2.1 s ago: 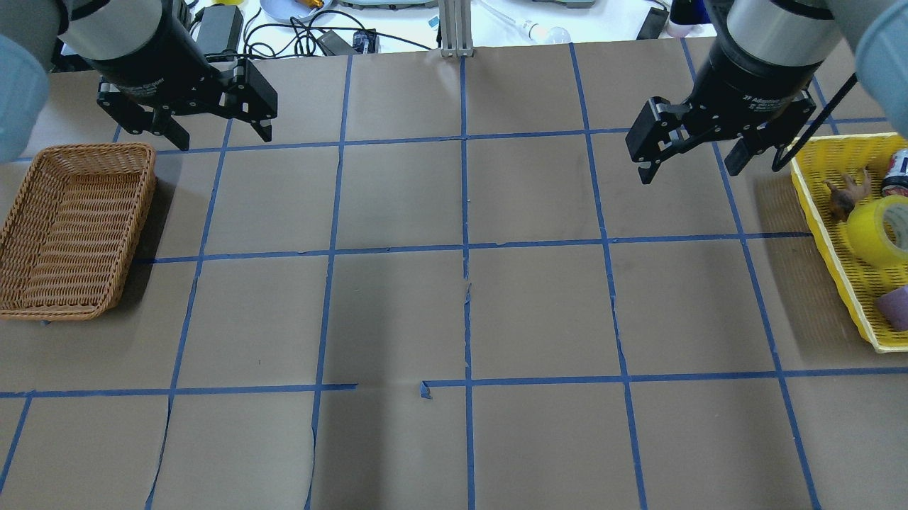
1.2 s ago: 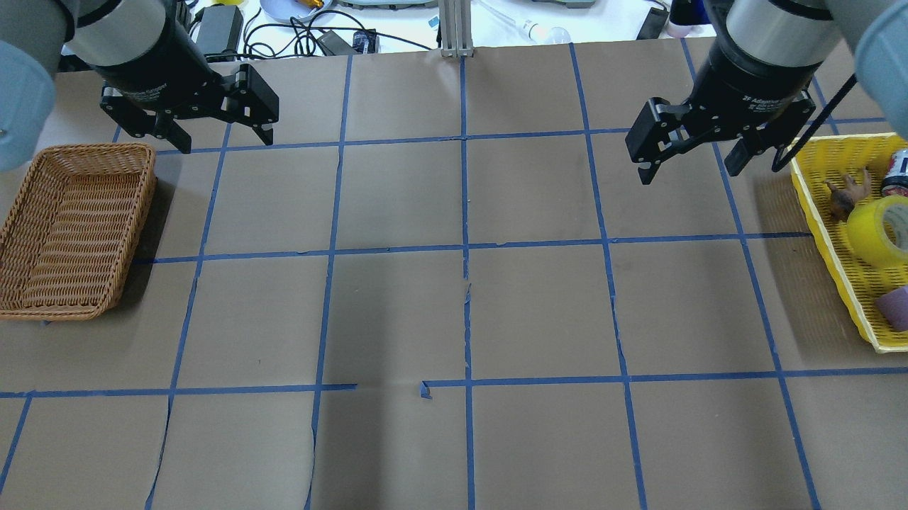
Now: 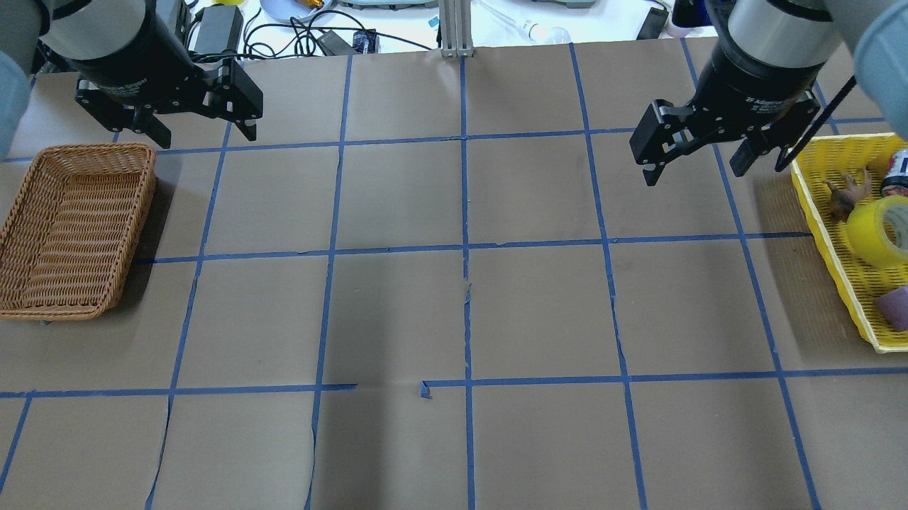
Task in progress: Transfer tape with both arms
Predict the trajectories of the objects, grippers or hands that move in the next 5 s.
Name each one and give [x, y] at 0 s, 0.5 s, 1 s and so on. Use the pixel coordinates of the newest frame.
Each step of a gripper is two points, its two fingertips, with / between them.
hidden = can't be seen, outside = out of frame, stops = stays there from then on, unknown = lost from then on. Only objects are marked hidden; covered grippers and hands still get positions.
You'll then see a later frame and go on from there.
robot's left gripper: [173, 142]/[251, 133] [172, 138]/[251, 129] [171, 139]/[250, 130] [177, 141]/[255, 131] [179, 139]/[257, 129] [198, 136]/[273, 123] [192, 135]/[268, 121] stops
robot's right gripper: [651, 179]/[732, 171] [651, 179]/[732, 171] [652, 179]/[732, 171] [652, 179]/[732, 171] [652, 179]/[732, 171] [652, 179]/[733, 171] [662, 180]/[743, 170] [672, 181]/[755, 169] [656, 179]/[737, 170] [653, 178]/[733, 169] [692, 148]/[773, 146]

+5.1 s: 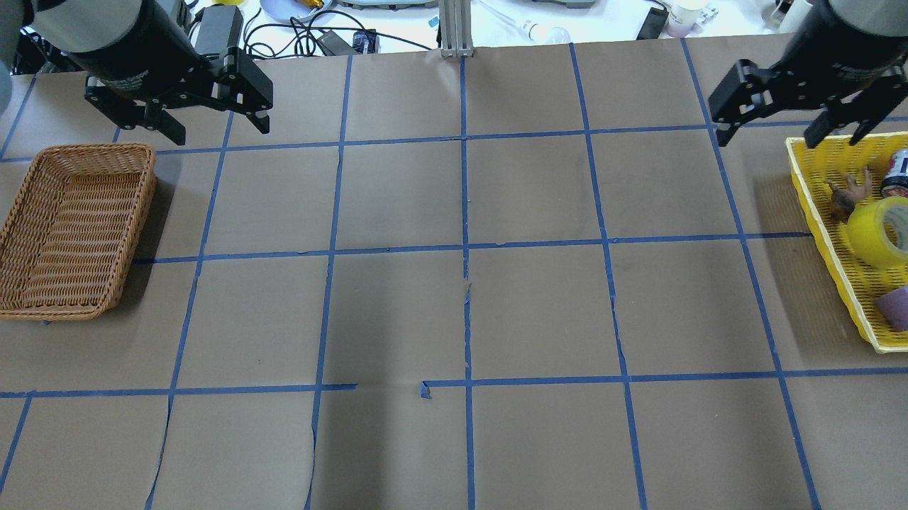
yellow tape roll: [882, 231] [882, 231] [882, 231] [882, 231] [882, 231] [883, 231] [892, 216] [893, 199] [797, 165] [669, 165] [517, 228]
robot's right gripper: [718, 141]/[801, 142] [827, 118]/outside [898, 154]/outside [876, 178]/outside [863, 194]/outside [856, 203]/[901, 214] [875, 205]/[888, 208] [886, 178]/[899, 181] [744, 136]/[757, 141] [580, 140]/[590, 147] [495, 197]/[503, 205]

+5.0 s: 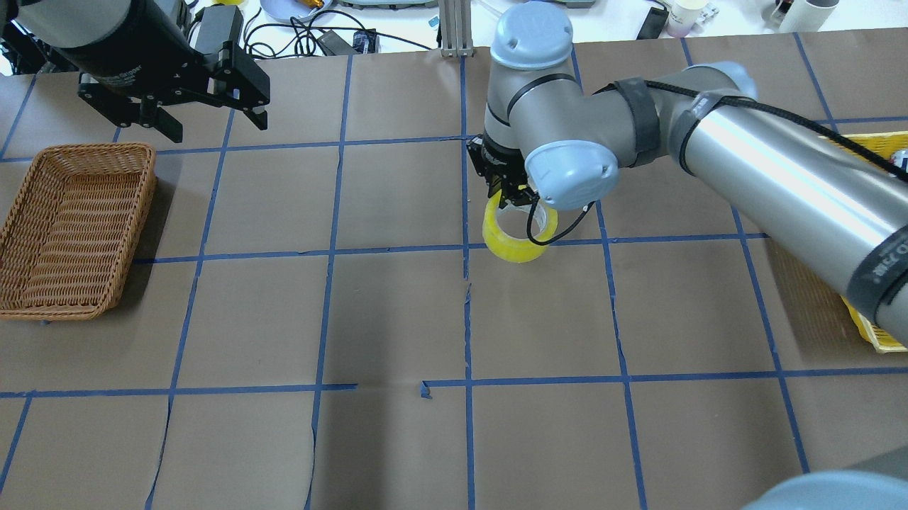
yellow tape roll: [519, 225] [478, 272] [466, 297] [459, 295] stops
robot's left gripper: [185, 136]/[262, 123] [185, 136]/[263, 123] [186, 136]/[264, 123] [186, 136]/[264, 123] [194, 145]/[270, 133] [279, 200]/[346, 196] [344, 247]/[404, 248] [371, 255]/[426, 257] [398, 272]/[450, 274] [406, 290]/[453, 292] [424, 295]/[440, 296]
robot's right gripper: [498, 194]/[506, 202] [453, 242]/[461, 249] [444, 266]/[453, 274] [435, 249]/[461, 270] [496, 181]/[549, 206] [585, 163]/[655, 172] [628, 174]/[704, 178] [613, 178]/[689, 185] stops

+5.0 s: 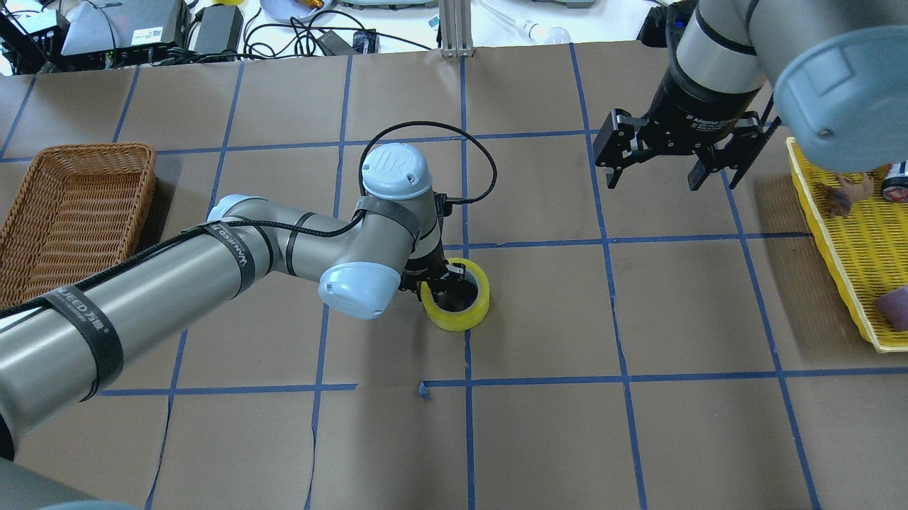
yellow tape roll: [455, 295] [426, 261] [291, 206] [153, 198] [69, 213] [66, 218] [78, 222] [81, 224] [86, 227] [94, 232] [94, 232]
robot's left gripper: [423, 296]/[441, 297] [404, 269]/[416, 269] [273, 210]/[285, 210] [98, 206]/[109, 207] [39, 213]/[49, 216] [52, 217]/[62, 220] [61, 218]/[71, 221] [64, 220]/[73, 223] [65, 221]/[75, 224] [53, 213]/[80, 221] [41, 176]/[85, 190]

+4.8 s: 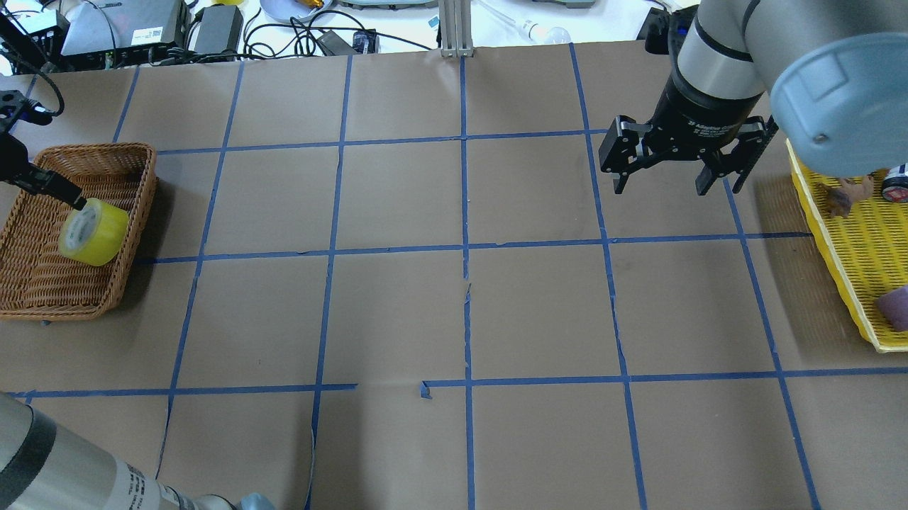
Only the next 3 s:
robot's left gripper: [41, 192]/[83, 206] [58, 147]/[106, 159] [164, 135]/[221, 138] [240, 147]/[301, 146] [264, 158]/[326, 157] stops

